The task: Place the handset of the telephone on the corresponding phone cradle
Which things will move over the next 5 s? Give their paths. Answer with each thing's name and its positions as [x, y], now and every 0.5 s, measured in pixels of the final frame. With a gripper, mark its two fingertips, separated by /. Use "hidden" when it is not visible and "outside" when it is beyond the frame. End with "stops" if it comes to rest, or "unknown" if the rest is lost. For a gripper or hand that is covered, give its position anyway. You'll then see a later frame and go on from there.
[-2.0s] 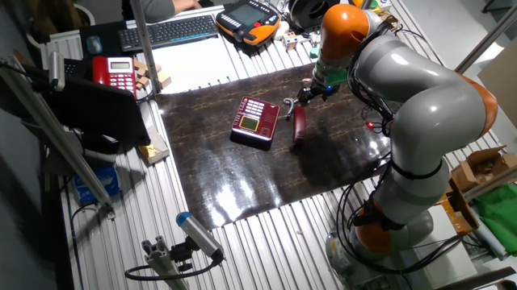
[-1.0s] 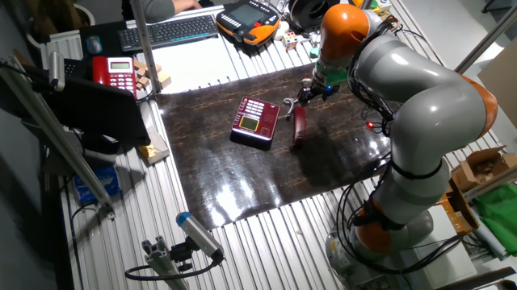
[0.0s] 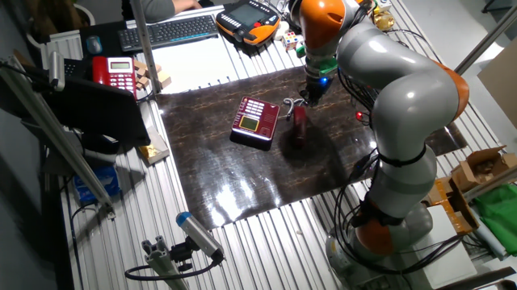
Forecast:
gripper: [309, 105]/[315, 102] [312, 104]/[312, 104] [312, 104]/[312, 104] [312, 104]/[312, 104] [312, 104]/[312, 104] [312, 104]/[312, 104] [312, 104]/[312, 104] [310, 105]/[311, 105] [299, 106]/[307, 105] [290, 107]/[308, 106] [288, 111]/[306, 112]

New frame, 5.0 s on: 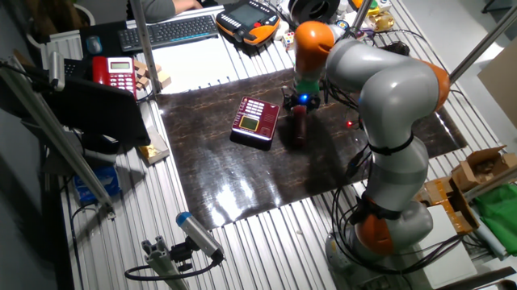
dark red telephone handset: [300, 126] [300, 126] [300, 126] [300, 126] [300, 125] [298, 122] [297, 120] [289, 114] [282, 113] stops
gripper: [288, 111]/[306, 112] [289, 116]/[306, 116] [289, 120]/[306, 121] [289, 121]/[306, 122] [290, 122]/[305, 123] [291, 123]/[303, 123] [291, 120]/[302, 120] [283, 113]/[295, 113] [274, 110]/[286, 111] [270, 110]/[282, 112] [270, 110]/[282, 112]

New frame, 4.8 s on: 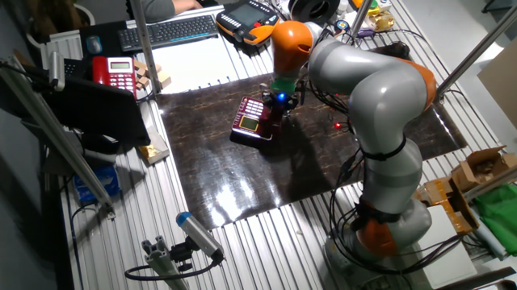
dark red telephone handset: [278, 114] [277, 113] [277, 113] [274, 115] [270, 117] stops

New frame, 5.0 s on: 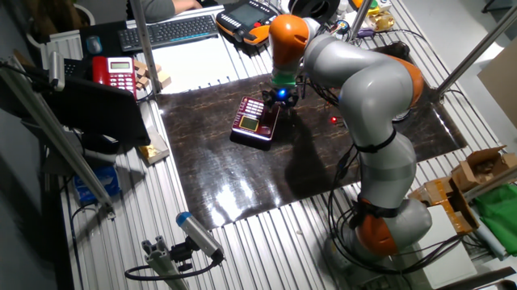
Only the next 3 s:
gripper: [269, 110]/[282, 111] [278, 109]/[289, 108] [280, 112]/[287, 112] [278, 114]/[284, 114] [286, 110]/[289, 109] [299, 106]/[299, 106] [304, 109]/[304, 109]

